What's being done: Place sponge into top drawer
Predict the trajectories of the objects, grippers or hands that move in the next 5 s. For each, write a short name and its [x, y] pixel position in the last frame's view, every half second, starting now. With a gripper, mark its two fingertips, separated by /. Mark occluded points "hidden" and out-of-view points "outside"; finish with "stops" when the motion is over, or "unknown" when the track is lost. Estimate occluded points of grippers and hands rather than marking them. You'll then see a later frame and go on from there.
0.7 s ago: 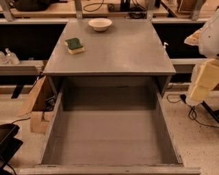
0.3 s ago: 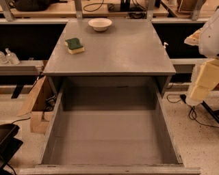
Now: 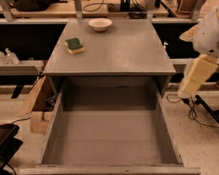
robot gripper with yellow fingers: [182, 96]/[180, 37] [150, 72]/[158, 25] [129, 59]/[142, 22] [116, 51]/[129, 25] [102, 44]/[115, 27] [88, 42]/[100, 27] [74, 41]/[86, 27] [68, 46]/[80, 33] [62, 52]/[74, 40] [62, 54]/[74, 41] [64, 52]/[74, 41]

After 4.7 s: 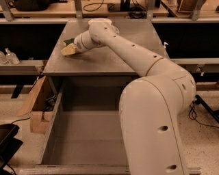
green and yellow sponge: [73, 46] [73, 45] [73, 45] [75, 42] [79, 34] [98, 41] [113, 58] [113, 63] [114, 68] [109, 94] [106, 112]
robot gripper with yellow fingers: [62, 53]/[74, 41] [64, 52]/[74, 41] [66, 51]/[75, 40] [69, 48]/[78, 38] [74, 44]/[86, 30] [95, 52]/[105, 35] [112, 69]/[120, 50] [113, 73]/[120, 55] [113, 78]/[119, 60] [109, 104]/[112, 86] [106, 121]/[109, 103]

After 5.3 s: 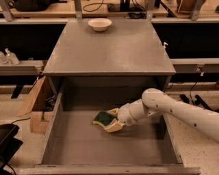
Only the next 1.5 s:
robot gripper with yellow fingers: [105, 129]/[107, 112] [105, 131]/[106, 113] [104, 134]/[106, 114] [104, 136]/[105, 114]

